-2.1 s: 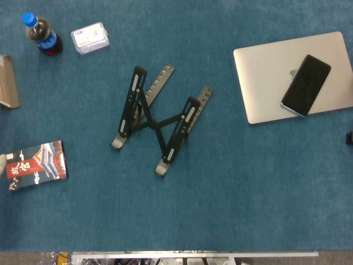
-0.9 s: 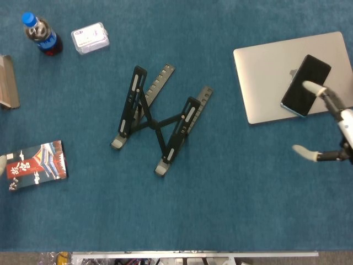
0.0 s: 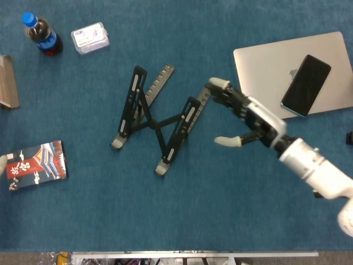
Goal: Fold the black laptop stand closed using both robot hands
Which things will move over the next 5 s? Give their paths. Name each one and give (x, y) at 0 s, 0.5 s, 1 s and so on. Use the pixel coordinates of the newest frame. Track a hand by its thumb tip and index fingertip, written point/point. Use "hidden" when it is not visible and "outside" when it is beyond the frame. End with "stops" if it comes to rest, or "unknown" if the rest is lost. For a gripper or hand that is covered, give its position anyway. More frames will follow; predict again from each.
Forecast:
black folding laptop stand: (158, 119) (158, 119) (155, 124) (152, 128) (152, 129) (149, 131) stops
left robot hand: (6, 156)/(0, 119) (2, 157)/(0, 119) outside outside outside outside outside (7, 157)/(0, 113) (42, 157)/(43, 109) (90, 161)/(105, 123) (106, 155)/(125, 123)
right robot hand: (215, 140)/(210, 80) (182, 147)/(172, 91) (170, 172)/(150, 114) (161, 193)/(137, 135) (162, 196)/(140, 141) (163, 197)/(142, 143) (167, 192)/(146, 137) (173, 185)/(152, 128) (183, 184)/(163, 123) (193, 190)/(170, 125) (197, 187)/(176, 121)

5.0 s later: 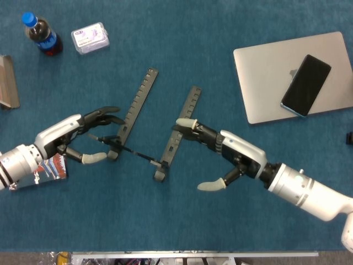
black folding laptop stand: (147, 132) (147, 132) (145, 134) (145, 134) (145, 133) (145, 132) (147, 128) (151, 124) stops
left robot hand: (106, 155)/(125, 123) (114, 154)/(130, 129) (111, 158)/(126, 137) (109, 153)/(124, 125) (101, 145)/(113, 109) (87, 135)/(94, 91) (80, 132)/(84, 82) (79, 134)/(81, 83) (84, 141)/(93, 107) (92, 147)/(99, 120) (94, 149)/(101, 123)
right robot hand: (197, 187)/(176, 121) (200, 184)/(179, 119) (201, 183)/(181, 118) (212, 202)/(182, 133) (213, 222)/(174, 155) (194, 222)/(156, 161) (189, 210)/(156, 151) (199, 198)/(170, 137) (214, 193)/(184, 132) (228, 176)/(197, 123) (231, 155)/(199, 107)

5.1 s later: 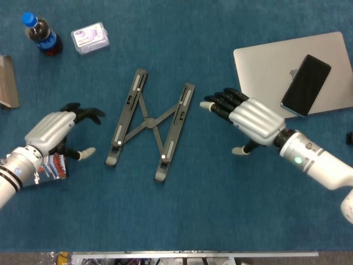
left robot hand: (95, 149)/(101, 123) (111, 147)/(113, 128) (117, 144)/(116, 130) (120, 142)/(117, 127) (118, 140)/(114, 124) (119, 142)/(115, 127) (126, 146)/(122, 133) (131, 147)/(125, 137) (134, 148)/(127, 139) (123, 144)/(118, 129) (123, 145)/(120, 129)
right robot hand: (232, 151)/(200, 104) (223, 142)/(191, 96) (214, 141)/(182, 98) (203, 140)/(169, 100) (194, 139)/(159, 100) (191, 136)/(156, 98) (188, 135)/(152, 98) (183, 136)/(146, 99) (179, 135)/(142, 99) (181, 134)/(145, 97) (181, 133)/(145, 96)

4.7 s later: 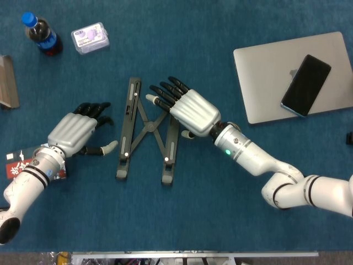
black folding laptop stand: (151, 130) (153, 131) (156, 132) (153, 132) (153, 132) (153, 132) (153, 132) (150, 132) (150, 134) (151, 136) (155, 137)
left robot hand: (117, 142)/(113, 124) (126, 147)/(124, 132) (132, 149)/(130, 136) (130, 147)/(130, 125) (100, 133)/(98, 106) (84, 127)/(81, 98) (75, 123)/(72, 94) (73, 121)/(70, 93) (74, 123)/(70, 93) (75, 124)/(72, 94) (78, 125)/(75, 95)
right robot hand: (181, 133)/(146, 97) (181, 132)/(145, 96) (180, 133)/(144, 96) (177, 131)/(142, 94) (181, 137)/(137, 105) (178, 139)/(128, 121) (176, 140)/(125, 129) (173, 141)/(122, 130) (172, 143)/(121, 130) (170, 145)/(125, 132) (169, 145)/(130, 132)

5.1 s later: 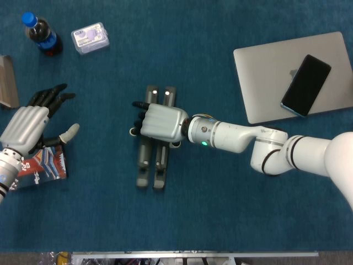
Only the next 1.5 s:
left robot hand: (78, 125)/(76, 96) (80, 125)/(77, 96) (81, 126)/(77, 95) (56, 129)/(57, 87)
right robot hand: (169, 145)/(131, 132) (171, 146)/(135, 134) (179, 135)/(136, 112) (256, 113)/(225, 68)

